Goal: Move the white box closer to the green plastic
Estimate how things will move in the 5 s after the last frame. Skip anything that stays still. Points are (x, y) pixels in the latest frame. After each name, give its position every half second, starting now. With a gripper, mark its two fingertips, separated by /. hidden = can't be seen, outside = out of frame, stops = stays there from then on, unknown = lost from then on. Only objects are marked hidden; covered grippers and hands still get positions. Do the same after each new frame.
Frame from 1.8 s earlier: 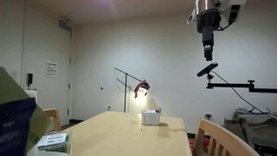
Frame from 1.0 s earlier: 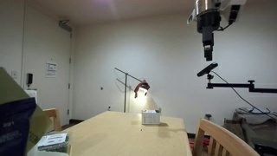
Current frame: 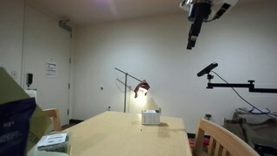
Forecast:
gripper: (188, 49)/(191, 47) (176, 49)/(174, 45) (167, 56)/(163, 53) (152, 56)/(144, 57) (150, 58)/(144, 58) (154, 62)/(151, 68) (153, 71)/(152, 79) (152, 83)/(151, 89) (151, 86)/(150, 92) (143, 92)/(146, 96) (150, 101)/(155, 102)

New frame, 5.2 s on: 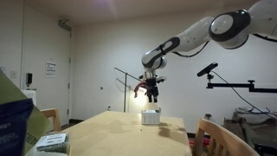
white Tazo tea box: (151, 117) (151, 117) (151, 117) (151, 117) (151, 117) (151, 117) (151, 117) (151, 117) (151, 118) (150, 118) (142, 116)
gripper: (150, 103)/(156, 103) (149, 103)/(151, 105) (151, 104)/(150, 107) (150, 106)/(151, 109) (150, 106)/(152, 108) (150, 107)/(152, 109) (149, 109)/(149, 113) (148, 110)/(148, 114) (150, 114)/(150, 118) (149, 115)/(149, 118) (142, 109)/(143, 111)

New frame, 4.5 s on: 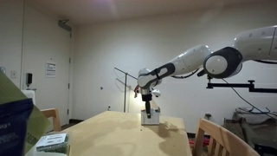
white Tazo tea box: (150, 118) (142, 116) (135, 115) (128, 117) (126, 117) (117, 117) (112, 116) (111, 115) (111, 114) (108, 117) (93, 128)
gripper: (149, 115)/(149, 118) (143, 109)/(143, 112) (133, 109)/(135, 111) (125, 114)/(128, 117) (125, 114)/(128, 117) (119, 115)/(122, 118) (104, 111)/(108, 114) (99, 105)/(105, 108) (107, 109)/(113, 110) (107, 111)/(114, 112) (92, 124)/(100, 126)

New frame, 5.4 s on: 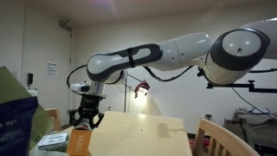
white Tazo tea box: (81, 140) (80, 149) (80, 152) stops
gripper: (77, 136)/(88, 137) (73, 154)/(86, 153) (71, 154)/(87, 153) (67, 147)/(92, 145) (61, 130)/(84, 132) (60, 116)/(67, 120) (51, 114)/(51, 114) (46, 111)/(46, 111) (48, 116)/(48, 116) stops

